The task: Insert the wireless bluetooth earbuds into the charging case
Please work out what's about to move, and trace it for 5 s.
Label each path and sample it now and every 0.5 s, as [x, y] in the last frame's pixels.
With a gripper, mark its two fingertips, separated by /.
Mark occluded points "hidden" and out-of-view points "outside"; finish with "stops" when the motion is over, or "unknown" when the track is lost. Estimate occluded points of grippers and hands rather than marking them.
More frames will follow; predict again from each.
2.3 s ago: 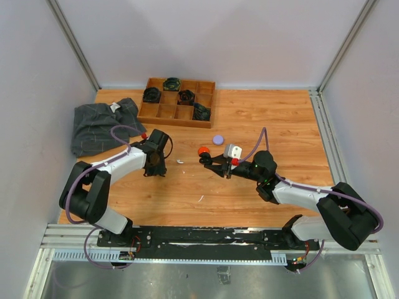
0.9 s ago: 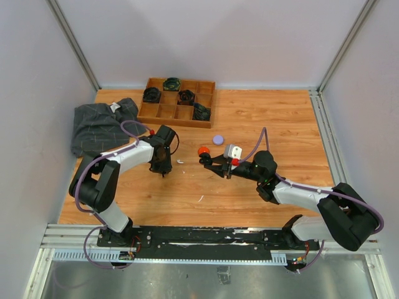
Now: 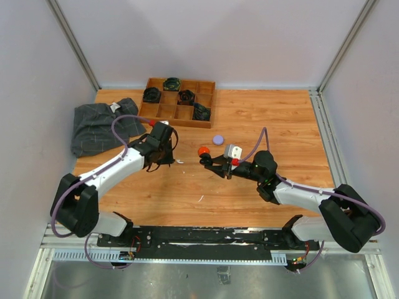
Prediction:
black charging case: [206, 159] [206, 155] [205, 151] stops
robot's left gripper: [168, 160]/[172, 160] [177, 147]/[181, 148] [188, 144]/[191, 146] [197, 146]/[199, 149] [201, 145]/[203, 148] [202, 146]/[204, 149] [202, 148]/[204, 151] [202, 149]/[204, 152] [202, 151]/[206, 159] [190, 146]/[200, 158] [191, 143]/[204, 154]
robot's right gripper: [205, 166]/[206, 161] [205, 162]/[207, 157] [203, 157]/[205, 152] stops

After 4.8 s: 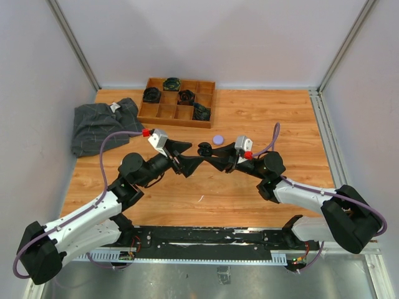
black charging case: [204, 149] [205, 148] [204, 151] [203, 155] [202, 159] [211, 154] [218, 148] stops
robot's left gripper: [192, 144]/[204, 156] [186, 142]/[201, 150] [181, 142]/[194, 150] [197, 144]/[205, 150] [204, 150]/[206, 155] [194, 146]/[201, 152] [156, 148]/[174, 146] [149, 156]/[167, 151] [146, 157]/[165, 151] [132, 162]/[150, 151] [118, 166]/[133, 151]
robot's right gripper: [202, 156]/[204, 151] [203, 156]/[204, 151] [202, 156]/[204, 151] [200, 161]/[201, 156] [199, 162]/[200, 157] [205, 159]/[207, 156] [221, 148]/[224, 146] [216, 154]/[219, 155] [216, 151]/[229, 154] [234, 150]/[251, 152] [240, 148]/[257, 150]

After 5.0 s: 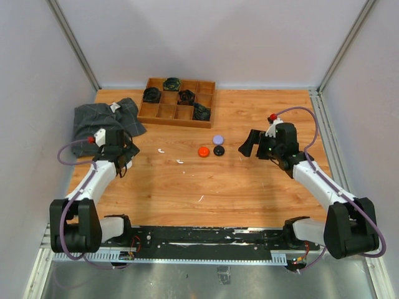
white charging case: [126, 164] [126, 164] [130, 163] [143, 165] [162, 163] [180, 161] [190, 159] [195, 156] [200, 153] [204, 149] [210, 150]
robot's left gripper: [117, 166]/[132, 151] [119, 163]/[132, 153] [123, 165]/[132, 158] [138, 169]/[145, 161] [156, 164]/[161, 155] [178, 161]/[181, 152] [189, 160]/[192, 150] [193, 159]/[195, 149] [192, 160]/[195, 145] [182, 151]/[194, 141] [188, 140]/[205, 150]
robot's right gripper: [240, 149]/[257, 151] [240, 150]/[260, 150] [240, 151]/[260, 151] [231, 149]/[248, 147] [215, 156]/[230, 148] [203, 160]/[217, 147] [193, 165]/[204, 154] [194, 160]/[202, 153] [197, 159]/[200, 157] [206, 151]/[208, 148] [213, 152]/[214, 149]

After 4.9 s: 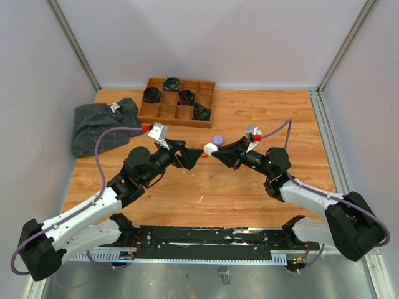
white charging case: [211, 149] [208, 155] [208, 158] [208, 156] [209, 156] [209, 157] stops
robot's left gripper: [186, 142]/[203, 149] [196, 143]/[207, 156] [202, 151]/[205, 159] [204, 153]/[205, 157] [204, 153]/[205, 157] [203, 152]/[205, 159] stops
robot's right gripper: [213, 151]/[214, 148] [211, 157]/[212, 154] [210, 160]/[211, 156] [209, 163]/[210, 156] [208, 163]/[208, 155] [208, 161]/[208, 157] [208, 162]/[207, 158] [207, 164]/[207, 160] stops

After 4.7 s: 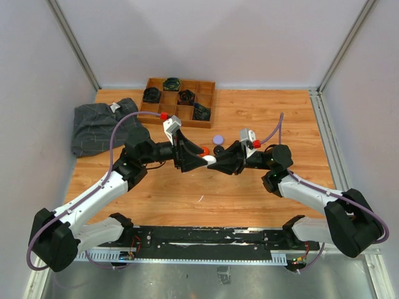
robot's left gripper: [203, 151]/[207, 161] [201, 147]/[207, 156] [198, 143]/[205, 152] [188, 144]/[199, 149] [175, 153]/[190, 152] [170, 159]/[185, 156] [168, 161]/[181, 159] [165, 164]/[177, 162] [169, 154]/[178, 153] [172, 160]/[177, 159] [173, 161]/[177, 160]

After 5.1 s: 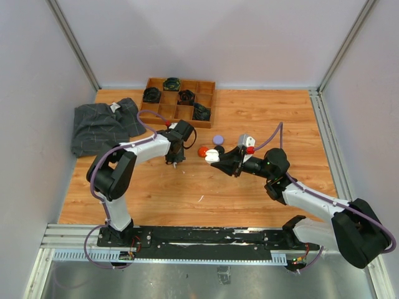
white earbud: [175, 164] [177, 161] [184, 152] [194, 148] [198, 148] [202, 148] [206, 148] [207, 150] stops
robot's left gripper: [174, 161]/[177, 161] [177, 155]/[179, 155] [184, 144]/[186, 144] [193, 140]/[194, 140] [201, 142]/[203, 144] [204, 141]/[206, 143] [205, 145]/[206, 147] [205, 148]/[207, 149] [205, 149]/[207, 151] [205, 152]/[208, 155] [196, 147]/[204, 153]
robot's right gripper: [211, 162]/[213, 158] [211, 163]/[212, 159] [210, 161]/[211, 157] [208, 157]/[210, 153] [207, 154]/[209, 150] [206, 156]/[208, 151] stops

